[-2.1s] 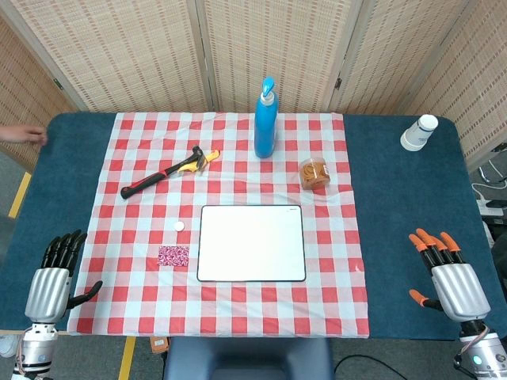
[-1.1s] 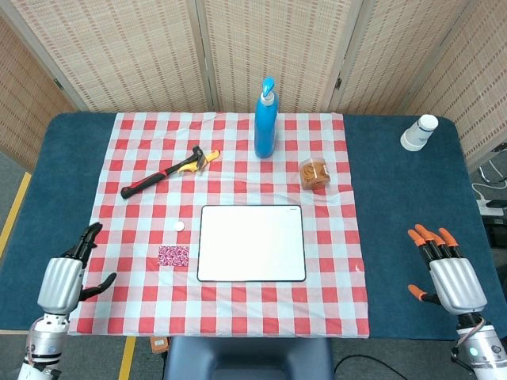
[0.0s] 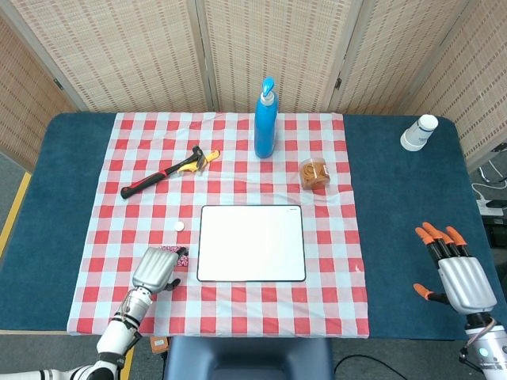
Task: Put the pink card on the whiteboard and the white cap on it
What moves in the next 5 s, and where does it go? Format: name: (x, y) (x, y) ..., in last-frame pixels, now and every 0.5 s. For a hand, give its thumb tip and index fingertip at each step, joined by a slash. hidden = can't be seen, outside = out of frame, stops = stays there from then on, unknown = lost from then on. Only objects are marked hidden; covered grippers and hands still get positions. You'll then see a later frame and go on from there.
pink patterned card: (173, 256) (173, 256) (173, 256) (173, 256) (174, 255) (176, 254) (212, 245) (244, 237) (247, 240) stops
left robot hand: (178, 280)/(186, 252) (170, 269)/(173, 237) (168, 271)/(169, 241) (167, 268)/(169, 241) (167, 267)/(170, 243) (169, 264)/(170, 241) (204, 256)/(207, 233) (236, 249)/(238, 224) (234, 247)/(236, 216) (210, 242)/(211, 212) (192, 238)/(192, 212)
right robot hand: (415, 286)/(417, 230) (415, 285)/(417, 229) (416, 285)/(419, 228) (417, 283)/(420, 227) (418, 283)/(421, 227) (418, 283)/(421, 226) (419, 283)/(423, 226) (422, 281)/(428, 224) (421, 281)/(427, 224) (420, 282)/(424, 225) (419, 282)/(422, 226)

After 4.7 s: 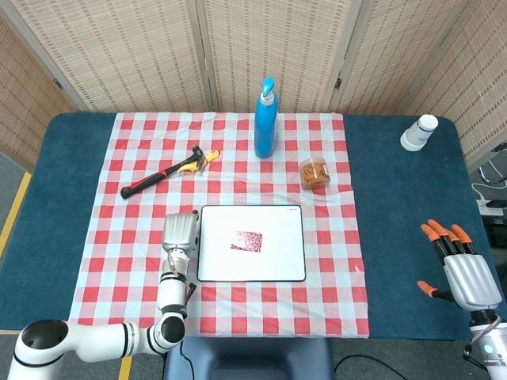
small white cap: hidden hidden hidden (179, 226) (179, 226) (180, 226) (204, 230) (228, 234) hidden hidden hidden
left robot hand: (196, 239)/(196, 213) (189, 237)/(189, 212) (187, 235)/(188, 211) (179, 234)/(179, 214) (179, 234)/(179, 215) (180, 233)/(180, 215) (204, 236)/(205, 218) (237, 244)/(239, 225) (254, 249)/(257, 230) (252, 246)/(255, 226) (248, 242)/(250, 219)

